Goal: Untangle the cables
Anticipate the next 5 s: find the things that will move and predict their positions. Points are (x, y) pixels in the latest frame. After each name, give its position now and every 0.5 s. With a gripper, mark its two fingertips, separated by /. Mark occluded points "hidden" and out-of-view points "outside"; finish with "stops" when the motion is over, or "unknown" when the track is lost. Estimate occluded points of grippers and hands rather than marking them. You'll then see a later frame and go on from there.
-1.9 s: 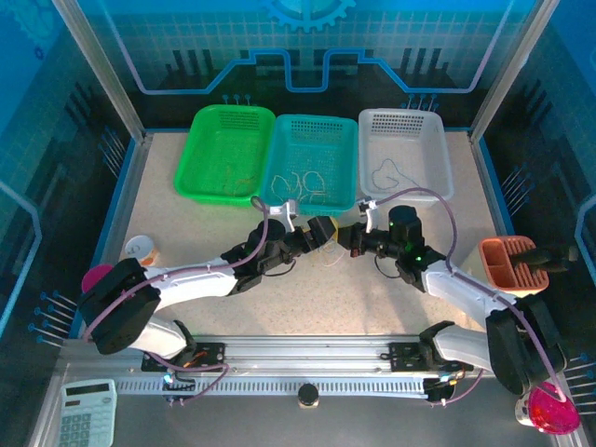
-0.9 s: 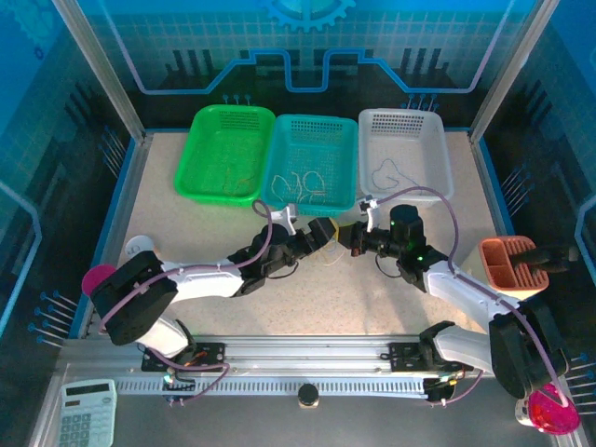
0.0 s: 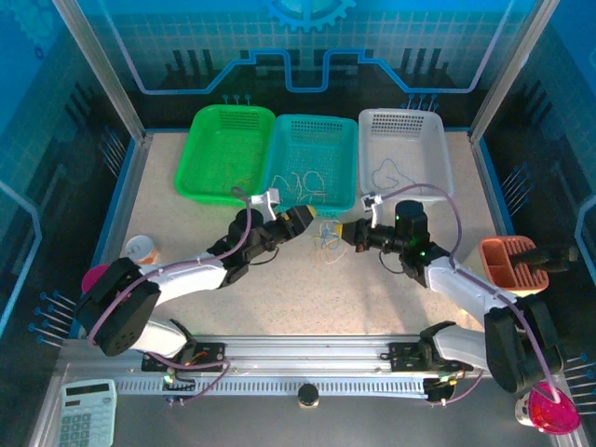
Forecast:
white cable: (330, 240) (326, 235) (327, 235) (324, 228) (322, 220) (325, 213) (323, 213) (337, 212) (343, 182) (329, 151) (323, 127)
blue cable: (329, 235) (325, 232) (326, 234) (324, 237) (322, 239) (330, 239) (323, 239) (335, 246) (338, 233) (326, 231) (326, 235)
yellow cable: (323, 247) (319, 244) (319, 245) (315, 248) (311, 251) (310, 252) (313, 250) (313, 250) (321, 250) stops
yellow cable: (320, 250) (316, 247) (317, 249) (309, 254) (302, 259) (297, 262) stops
robot's left gripper: (304, 216)/(314, 210) (305, 218)/(312, 218) (316, 223)/(321, 223) (314, 216)/(315, 216) (308, 212)/(308, 212) (317, 187)/(317, 187) (332, 189)/(332, 189) (333, 186)/(334, 186) (334, 145)/(334, 145) (316, 86)/(316, 86) (317, 89)/(318, 89)
robot's right gripper: (336, 227)/(337, 227) (332, 221)/(332, 221) (332, 221)/(332, 221) (336, 221)/(336, 220) (337, 223)/(344, 221) (337, 221)/(349, 216) (324, 213)/(337, 207) (323, 216)/(335, 211) (329, 231)/(333, 230) (331, 239)/(338, 238) (342, 228)/(355, 227)

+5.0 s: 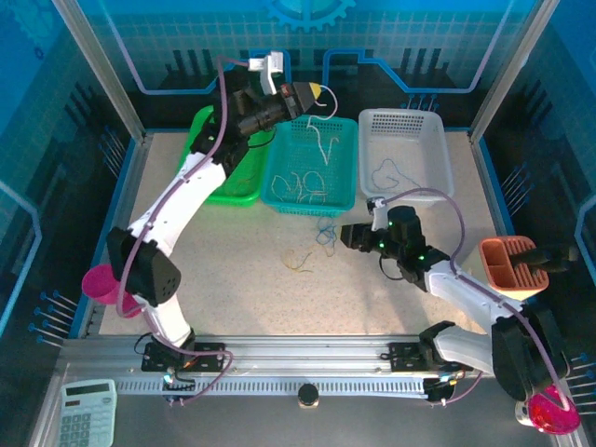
white cable: (323, 127) (323, 163) (322, 184) stops
robot's left gripper: (317, 88)/(318, 88) (306, 121)/(328, 113) (289, 164)/(309, 158) (270, 201)/(288, 191) (270, 200)/(287, 190) (269, 202)/(287, 192) (268, 203)/(286, 193) (268, 203)/(286, 193) (268, 203)/(286, 193) (268, 202)/(285, 193) (280, 212)/(298, 204)
robot's right gripper: (341, 229)/(354, 227) (352, 230)/(366, 230) (347, 233)/(362, 233) (334, 233)/(347, 233) (327, 227)/(333, 228) (331, 238)/(333, 238) (333, 246)/(343, 245) (334, 245)/(346, 243) (335, 250)/(340, 249) (338, 241)/(338, 241) (341, 229)/(341, 229)

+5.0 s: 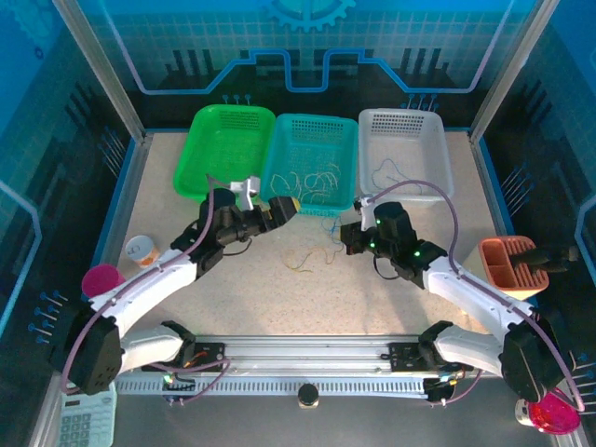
blue cable: (332, 230) (330, 231) (328, 231) (327, 232) (326, 230) (323, 222) (321, 222) (319, 223) (319, 223) (330, 221) (362, 216)
robot's left gripper: (281, 213)/(298, 204) (304, 228)/(319, 221) (311, 219)/(324, 214) (316, 218)/(324, 214) (320, 205)/(321, 205) (310, 189)/(310, 189) (309, 189)/(309, 189) (309, 189)/(309, 189) (309, 187)/(309, 187) (297, 178)/(297, 178) (274, 181)/(275, 181)
robot's right gripper: (341, 229)/(341, 229) (337, 229)/(337, 229) (335, 229)/(335, 229) (334, 229)/(334, 229) (339, 241)/(339, 241) (342, 248)/(343, 248) (339, 229)/(354, 224) (331, 231)/(347, 224) (319, 234)/(333, 227) (334, 225)/(335, 225) (362, 217)/(363, 217)

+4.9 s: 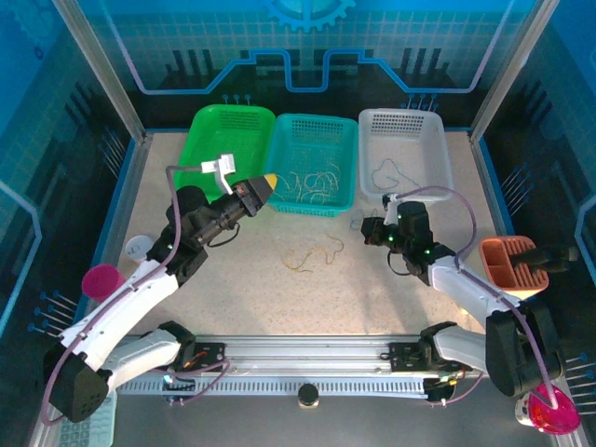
blue cable: (363, 221) (359, 198) (339, 216) (322, 229) (319, 223) (326, 207) (338, 189) (358, 174) (380, 170) (383, 169) (385, 175)
robot's left gripper: (274, 177)/(275, 177) (268, 190)/(284, 189) (284, 195)/(305, 203) (306, 204)/(324, 221) (321, 208)/(333, 220) (330, 208)/(334, 212) (335, 217)/(339, 220) (332, 229)/(334, 229) (315, 219)/(326, 228) (295, 209)/(316, 221) (292, 211)/(313, 222)
robot's right gripper: (363, 222)/(364, 222) (358, 183)/(358, 183) (341, 186)/(341, 186) (328, 200)/(328, 199) (323, 198)/(323, 197) (325, 177)/(325, 177) (332, 158)/(332, 158) (363, 133)/(363, 132) (389, 125)/(389, 125) (393, 126)/(393, 127) (386, 124)/(407, 131)

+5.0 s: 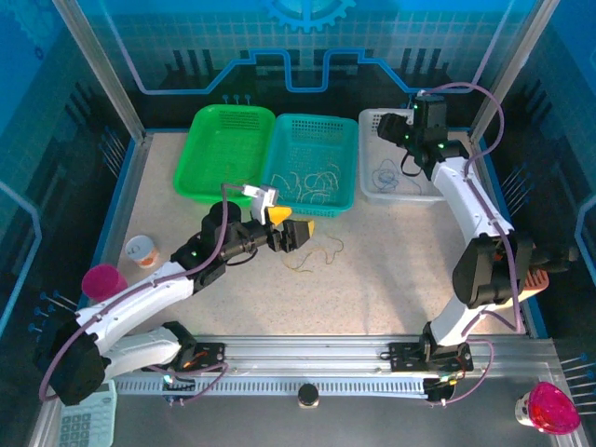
yellow cable: (325, 249) (325, 249) (325, 249) (325, 249) (322, 249) (319, 230) (311, 229) (303, 231) (295, 234) (303, 218) (276, 185)
robot's left gripper: (292, 211)/(313, 222) (288, 212)/(311, 222) (277, 224)/(302, 229) (276, 224)/(301, 227) (275, 224)/(300, 227) (273, 218)/(297, 219) (283, 215)/(304, 216) (287, 210)/(302, 209) (294, 203)/(294, 203) (296, 182)/(297, 182) (258, 145)/(258, 144)
robot's right gripper: (385, 124)/(407, 132) (382, 148)/(401, 155) (342, 240)/(360, 241) (330, 256)/(344, 259) (332, 254)/(332, 254) (333, 233)/(333, 233) (321, 236)/(322, 236) (314, 238)/(314, 238) (310, 239)/(310, 239) (309, 255)/(313, 252) (312, 253)/(321, 249)

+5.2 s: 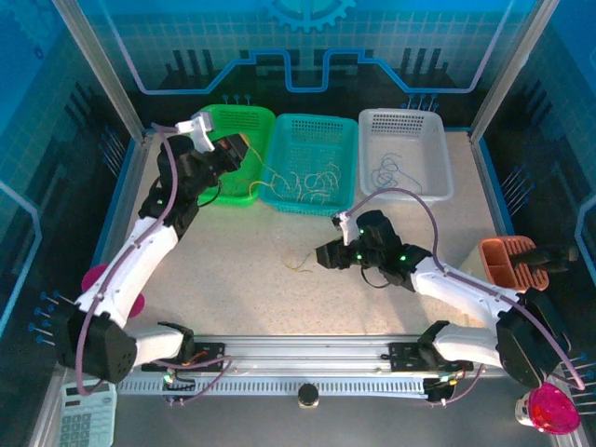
yellow cable: (265, 172) (242, 165) (227, 183) stops
yellow cable: (297, 262) (297, 262) (297, 262) (297, 262) (297, 262) (297, 262) (292, 259) (291, 250) (298, 245) stops
robot's left gripper: (245, 137)/(245, 137) (222, 130)/(223, 130) (205, 138)/(229, 122) (236, 172)/(258, 161) (240, 206)/(261, 194) (238, 204)/(259, 192) (238, 203)/(258, 191) (242, 205)/(261, 194) (269, 206)/(287, 198) (297, 218)/(310, 214) (309, 216)/(310, 216)
robot's right gripper: (316, 251)/(326, 247) (324, 252)/(335, 247) (325, 252)/(337, 247) (322, 257)/(334, 253) (308, 267)/(320, 264) (297, 265)/(309, 263) (296, 259)/(298, 259) (295, 249)/(295, 249) (304, 244)/(304, 244) stops

